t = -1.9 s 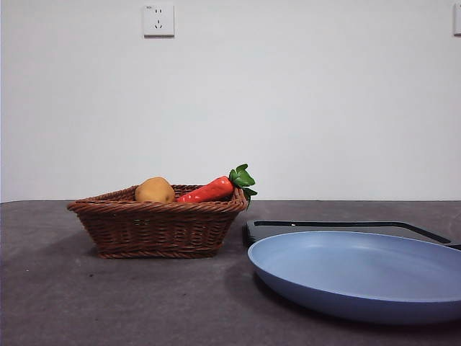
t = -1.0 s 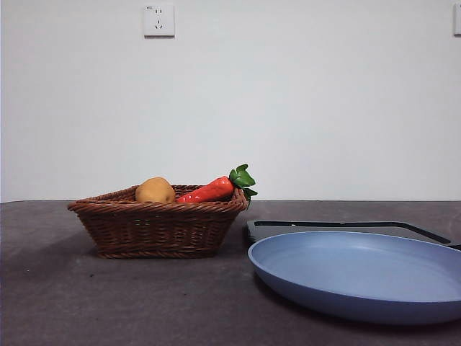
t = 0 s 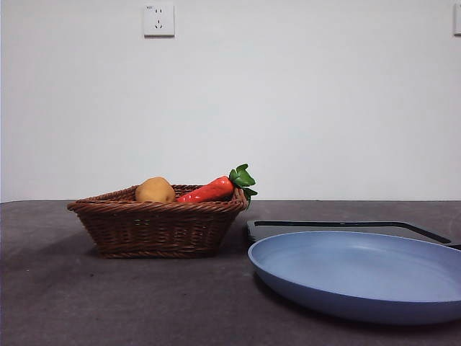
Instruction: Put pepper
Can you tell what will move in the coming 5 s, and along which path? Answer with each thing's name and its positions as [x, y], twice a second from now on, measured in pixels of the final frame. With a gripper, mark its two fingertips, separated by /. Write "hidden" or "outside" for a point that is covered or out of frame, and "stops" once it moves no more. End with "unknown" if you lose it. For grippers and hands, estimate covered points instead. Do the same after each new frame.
blue plate: [366, 277] [366, 277] [366, 276] [362, 257] [401, 124] [408, 105] [408, 105] [408, 105] [382, 129] [328, 167] [303, 180]
green pepper: hidden hidden hidden hidden hidden hidden hidden hidden [191, 139] [233, 121] [265, 157]
left gripper: outside outside outside outside [74, 87]/[109, 61] [149, 177]/[186, 175] [149, 217]/[183, 217] [150, 206]/[173, 208] [165, 140]/[190, 145] [208, 122]/[236, 130] [242, 159]/[267, 168]
right gripper: outside [422, 211]/[460, 210] [420, 257]/[453, 258] [431, 244]/[441, 248] outside outside outside outside [431, 148]/[439, 154] [407, 160]/[415, 166] [384, 171]/[393, 176]

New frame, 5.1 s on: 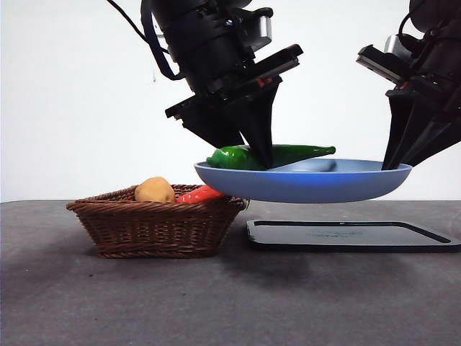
blue plate: [303, 180] [303, 181] [340, 175] [346, 207] [342, 223] stops
green pepper: [267, 157] [271, 166] [318, 165] [331, 198] [328, 216] stops
left gripper: [243, 159]/[269, 168] [239, 122]/[266, 116] outside outside outside outside outside outside outside outside outside
right gripper: [384, 171]/[393, 176] [384, 171]/[393, 176] [412, 171]/[420, 176] [412, 205]/[418, 210] [401, 213]/[422, 222] outside outside outside outside outside outside

